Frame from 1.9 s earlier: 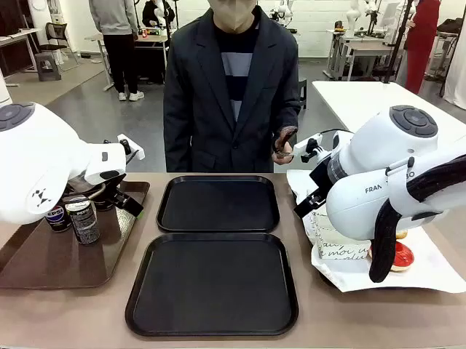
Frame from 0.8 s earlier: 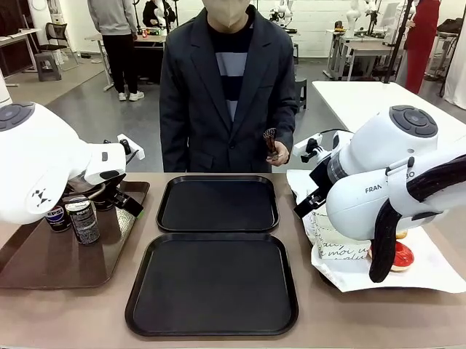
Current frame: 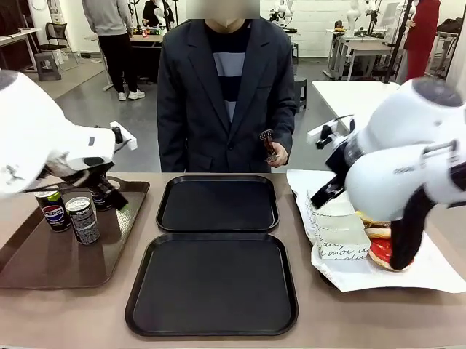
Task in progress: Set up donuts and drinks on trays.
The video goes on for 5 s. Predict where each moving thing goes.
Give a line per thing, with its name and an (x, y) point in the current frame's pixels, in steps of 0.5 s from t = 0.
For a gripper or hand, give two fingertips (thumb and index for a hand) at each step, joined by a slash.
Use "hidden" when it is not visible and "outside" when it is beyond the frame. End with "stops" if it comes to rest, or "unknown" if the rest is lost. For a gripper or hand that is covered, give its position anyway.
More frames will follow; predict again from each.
chocolate donut with sprinkles: hidden hidden (368, 201) (368, 201) (368, 201) (368, 201) (368, 201) (368, 201) (365, 197) (359, 177) (353, 156)
metal tongs: (269, 145) (268, 146) (266, 147) (265, 148) (264, 148) (274, 149) (338, 157) (391, 175) (386, 176) (367, 164) (348, 152)
hand on the right: (268, 148)/(275, 155) (267, 148)/(274, 156) (266, 149)/(273, 157) (266, 149)/(272, 157) (267, 149)/(273, 157) (279, 148)/(285, 158) (339, 148)/(352, 159) (385, 164)/(403, 174) (380, 168)/(395, 176) (360, 159)/(373, 164) (340, 150)/(350, 152)
robot's left gripper: (126, 209)/(104, 190) (84, 208)/(62, 182) (93, 207)/(71, 188) (50, 165)/(43, 177) outside outside outside outside outside outside (5, 183)/outside
robot's right gripper: (339, 190)/(314, 206) (378, 163)/(350, 183) (381, 179)/(355, 185) (453, 160)/(451, 129) outside outside stops

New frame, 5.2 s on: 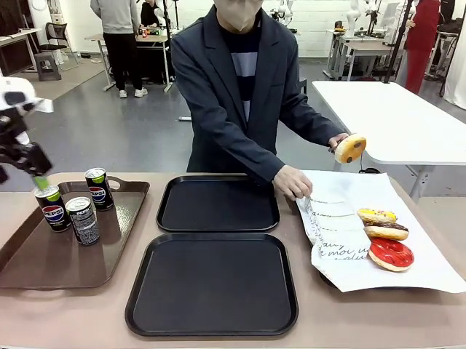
Pepsi can: (83, 221) (83, 221) (83, 221) (83, 221) (83, 221) (83, 221) (83, 221) (82, 222) (80, 224) (79, 225) (68, 199)
chocolate donut with sprinkles: (350, 148) (316, 142) (246, 144) (217, 157) (213, 164) (221, 188) (255, 275) (257, 296) stops
white paper donut holder: (328, 202) (278, 172) (221, 173) (218, 174) (217, 174) (225, 203) (253, 288) (258, 303) stops
metal tongs: (341, 148) (317, 143) (271, 148) (254, 152) (254, 151) (269, 138) (272, 140) (274, 140) (271, 137) (264, 135) (259, 132)
hand on the left: (311, 190)/(309, 196) (262, 161)/(265, 174) (209, 156)/(207, 169) (204, 156)/(203, 169) (202, 156)/(200, 169) (205, 183)/(205, 196) (234, 261)/(230, 280) (232, 258)/(225, 273) outside outside outside
hand on the right: (332, 146)/(341, 148) (315, 141)/(323, 147) (277, 142)/(280, 153) (262, 147)/(262, 155) (259, 146)/(264, 156) (266, 144)/(271, 152) (265, 141)/(272, 149) (266, 138)/(273, 148) (264, 139)/(271, 148) (260, 142)/(266, 148) (256, 137)/(261, 145)
robot's left gripper: (38, 188)/(0, 182) (96, 196)/(61, 193) (100, 197)/(65, 194) (100, 198)/(65, 193) (99, 204)/(65, 201) (98, 211)/(63, 210) (98, 214)/(68, 214) (92, 214)/(77, 214) (87, 215)/(78, 216) (88, 217)/(76, 217) (83, 189)/(59, 188)

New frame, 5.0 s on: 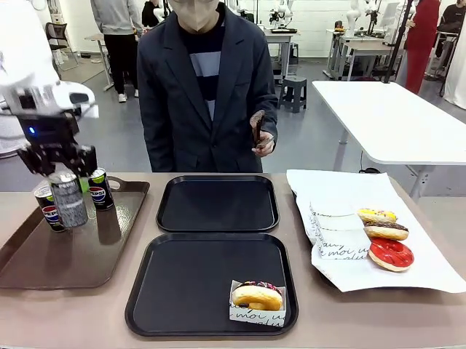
Pepsi can: (68, 199) (47, 175) (52, 182) (165, 235) (206, 246) (201, 239) (196, 238) stops
yellow glazed donut: (377, 217) (377, 217) (377, 217) (377, 217) (377, 217) (375, 217) (367, 198) (355, 166) (340, 145) (332, 138) (311, 136)
white paper donut holder: (333, 215) (333, 215) (333, 215) (333, 215) (333, 215) (333, 215) (333, 215) (333, 215) (333, 215) (334, 215) (312, 203)
metal tongs: (259, 132) (257, 135) (271, 141) (325, 152) (395, 172) (397, 190) (380, 181) (356, 158) (337, 143) (330, 140) (317, 140)
hand on the left: outside outside outside outside outside outside outside outside (300, 183)/(302, 195) (310, 201)/(306, 208) (295, 199)/(288, 205)
hand on the right: (256, 137)/(261, 145) (256, 140)/(261, 149) (273, 142)/(280, 155) (332, 144)/(345, 156) (392, 161)/(415, 172) (392, 179)/(412, 188) (374, 172)/(390, 181) (350, 156)/(362, 162) (332, 143)/(341, 149) (325, 141)/(332, 148) (314, 141)/(319, 149)
robot's left gripper: (83, 189)/(59, 188) (66, 167)/(41, 164) (72, 174)/(47, 171) (182, 228)/(159, 221) (222, 241)/(202, 233) (217, 234)/(198, 226) (209, 234)/(192, 226) (211, 234)/(184, 222) (211, 226)/(180, 214) (198, 225)/(162, 212) (185, 223)/(147, 211)

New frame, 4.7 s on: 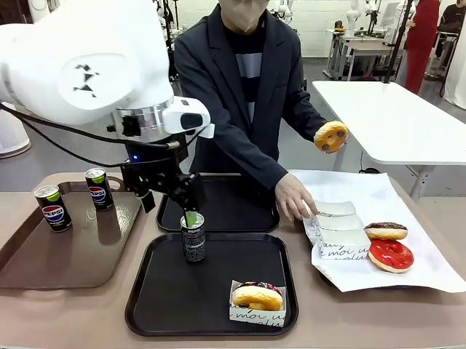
yellow glazed donut: (331, 137) (298, 136) (266, 135) (233, 134) (225, 149) (222, 161) (242, 190) (254, 207) stops
white paper donut holder: (334, 214) (297, 196) (259, 178) (221, 159) (223, 162) (222, 169) (242, 197) (253, 213) stops
metal tongs: (330, 140) (308, 140) (287, 141) (265, 142) (258, 145) (270, 135) (285, 136) (291, 136) (280, 135) (269, 133) (265, 132)
hand on the left: (317, 212)/(308, 217) (280, 190)/(274, 197) (244, 169)/(241, 178) (208, 147)/(207, 159) (209, 148)/(207, 159) (208, 155)/(206, 167) (226, 184)/(225, 197) (222, 185)/(219, 194) (202, 159)/(194, 162) outside outside
hand on the right: (324, 142)/(331, 149) (307, 141)/(311, 148) (290, 139)/(292, 148) (273, 138)/(273, 147) (267, 139)/(265, 146) (275, 140)/(278, 151) (281, 138)/(287, 148) (283, 137)/(290, 146) (274, 138)/(280, 148) (264, 138)/(271, 147) (261, 138)/(268, 146)
robot's left gripper: (192, 224)/(154, 211) (188, 225)/(150, 212) (169, 205)/(131, 198) (69, 158)/(27, 163) (35, 176)/outside (36, 170)/outside (42, 175)/outside (58, 185)/(19, 189) (61, 193)/(24, 196) (65, 202)/(29, 204) (69, 201)/(34, 203)

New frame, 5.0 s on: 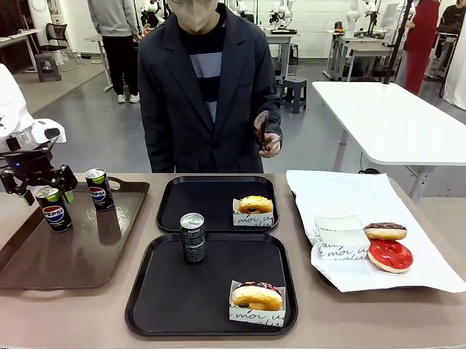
Pepsi can: (53, 209) (53, 209) (53, 209) (35, 206) (17, 202) (2, 200) (21, 194) (76, 180) (135, 176) (143, 191) (47, 219)
chocolate glazed donut: (385, 231) (385, 231) (385, 231) (386, 227) (386, 223) (388, 207) (359, 162) (331, 137) (325, 128) (307, 130) (272, 135)
white paper donut holder: (339, 229) (339, 229) (339, 229) (339, 229) (339, 229) (339, 229) (339, 229) (339, 229) (337, 221) (271, 177) (216, 170)
metal tongs: (265, 132) (280, 140) (363, 164) (382, 174) (400, 185) (410, 185) (362, 156) (326, 143) (320, 141) (311, 143) (287, 145)
hand on the left: outside outside outside outside outside (193, 164)/(188, 168) (227, 159)/(228, 165) (288, 187)/(292, 195) (317, 205)/(316, 213) (253, 168)/(253, 181) (204, 155)/(200, 170)
hand on the right: (261, 138)/(268, 146) (282, 138)/(291, 151) (360, 156)/(380, 162) (381, 163)/(400, 171) (403, 170)/(420, 180) (412, 170)/(429, 182) (357, 152)/(370, 160) (321, 146)/(330, 151) (315, 145)/(322, 150) (308, 147)/(314, 152) (292, 142)/(297, 152)
robot's left gripper: (69, 201)/(34, 203) (68, 203)/(40, 204) (60, 205)/(49, 205) (63, 204)/(41, 206) (32, 194)/(5, 193) (13, 192)/outside (24, 190)/outside (98, 170)/(75, 169) (150, 171)/(131, 169) (166, 185)/(148, 182) (57, 214)/(37, 207)

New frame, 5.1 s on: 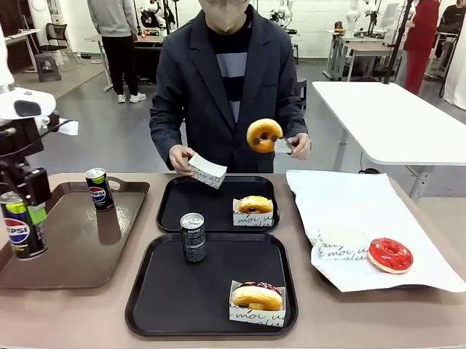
Pepsi can: (23, 225) (28, 225) (32, 225) (25, 234) (14, 246) hidden (84, 209) (126, 192) (136, 189) (149, 183) (177, 176)
chocolate glazed donut: (264, 136) (243, 145) (221, 154) (232, 189) (250, 231) (258, 248) stops
white paper donut holder: (207, 171) (211, 168) (215, 165) (231, 197) (250, 238) (257, 254) stops
metal tongs: (281, 145) (269, 144) (258, 142) (269, 139) (287, 135) (291, 133) (310, 150) (334, 170) (356, 190) (375, 213) (383, 225)
hand on the left: (196, 154)/(191, 169) (199, 153)/(195, 165) (201, 153)/(199, 160) (215, 184)/(213, 195) (231, 224)/(230, 241) (231, 222)/(229, 241) outside outside outside (205, 146)/(209, 157) (229, 144)/(233, 153)
hand on the right: (289, 141)/(293, 152) (277, 140)/(281, 149) (266, 139)/(268, 147) (272, 137)/(276, 145) (281, 134)/(288, 143) (282, 135)/(290, 144) (298, 147)/(310, 156) (318, 157)/(330, 169) (336, 170)/(353, 176) (358, 189)/(373, 199) (366, 201)/(377, 211)
robot's left gripper: (42, 219)/(22, 212) (38, 224)/(18, 217) (39, 224)/(19, 217) (113, 194)/(95, 189) (104, 207)/(89, 202) outside (33, 229)/(20, 221) (145, 187)/(130, 181) (145, 188)/(130, 182) (155, 184)/(140, 178) (193, 175)/(179, 170)

